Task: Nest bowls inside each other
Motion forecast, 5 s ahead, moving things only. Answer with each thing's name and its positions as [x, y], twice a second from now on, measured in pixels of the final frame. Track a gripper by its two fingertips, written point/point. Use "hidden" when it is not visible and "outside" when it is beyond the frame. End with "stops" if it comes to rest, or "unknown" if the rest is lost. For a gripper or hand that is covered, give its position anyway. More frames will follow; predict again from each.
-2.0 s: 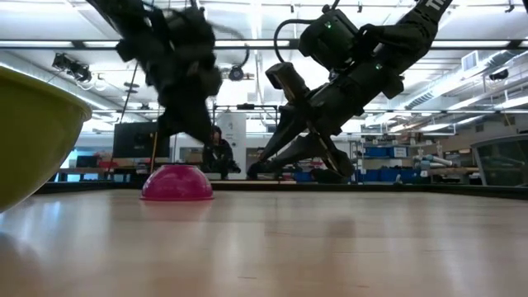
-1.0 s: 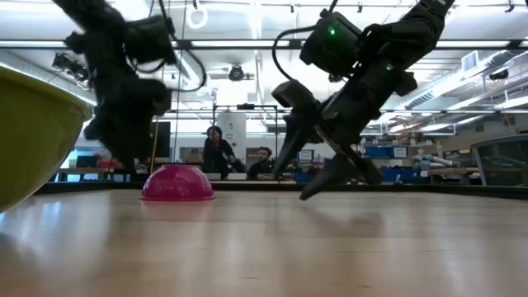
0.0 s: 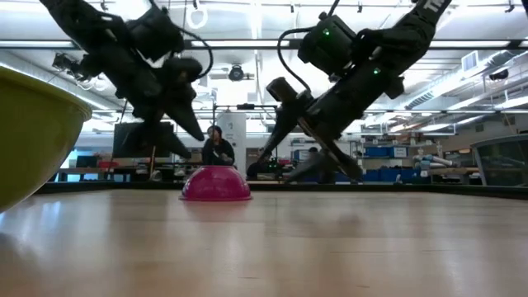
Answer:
small pink bowl: [215, 184] [215, 184] [213, 176] [219, 171] [247, 171] [247, 174] [247, 177] [248, 180] [231, 157] [191, 121] [124, 76]
robot's left gripper: [193, 165]/[205, 149] [187, 198]/[210, 177] [209, 194]/[227, 168] [236, 162]/[248, 134] [246, 140]/[254, 105] [244, 129]/[248, 95] [220, 106]/[224, 87] [188, 141]/[197, 130] [188, 142]/[197, 131] [198, 131]/[206, 119] [176, 144]/[177, 144]
robot's right gripper: [262, 162]/[285, 186] [247, 183]/[269, 204] [231, 166]/[253, 190] [225, 157]/[245, 183] [230, 162]/[249, 182] [236, 166]/[257, 188] [270, 151]/[290, 165] [263, 176]/[278, 187] [257, 173]/[258, 174] [238, 143]/[240, 145] [207, 99]/[218, 110]

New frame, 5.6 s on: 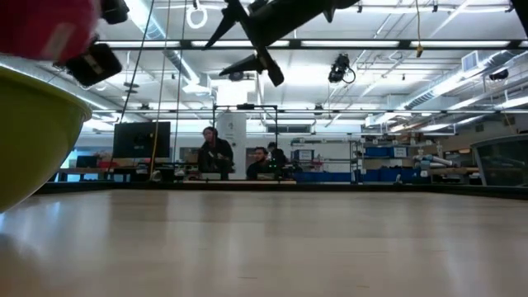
small pink bowl: [43, 22] [13, 28] [6, 50] [2, 57] hidden hidden hidden hidden hidden hidden hidden
large green bowl: [33, 136] [33, 136] [33, 136] [32, 136] [18, 130] stops
robot's left gripper: [85, 66]/[83, 64] outside outside [84, 67]/[70, 37] [40, 99]/[29, 76] outside outside outside [149, 47]/[149, 47] [158, 76]/[158, 76] [146, 77]/[146, 77]
robot's right gripper: [204, 49]/[219, 73] [210, 62]/[226, 84] [206, 56]/[223, 84] [235, 4]/[246, 33] [260, 11]/[273, 35] outside outside outside outside [392, 34]/[392, 34] [405, 28]/[404, 28]

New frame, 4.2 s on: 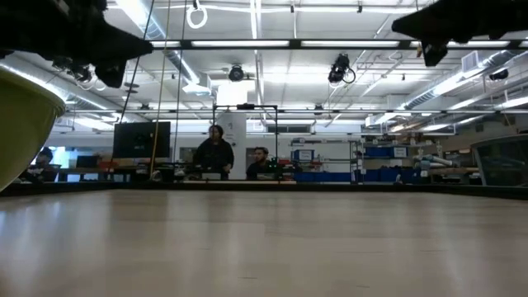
robot's left gripper: [152, 56]/[152, 55] [155, 88]/[155, 88] [138, 71]/[138, 71] [142, 92]/[142, 92] [143, 88]/[143, 88] [142, 93]/[142, 93] stops
robot's right gripper: [392, 23]/[392, 23] [395, 36]/[395, 36] [411, 37]/[411, 37] [421, 40]/[421, 41] [414, 55]/[414, 55] stops

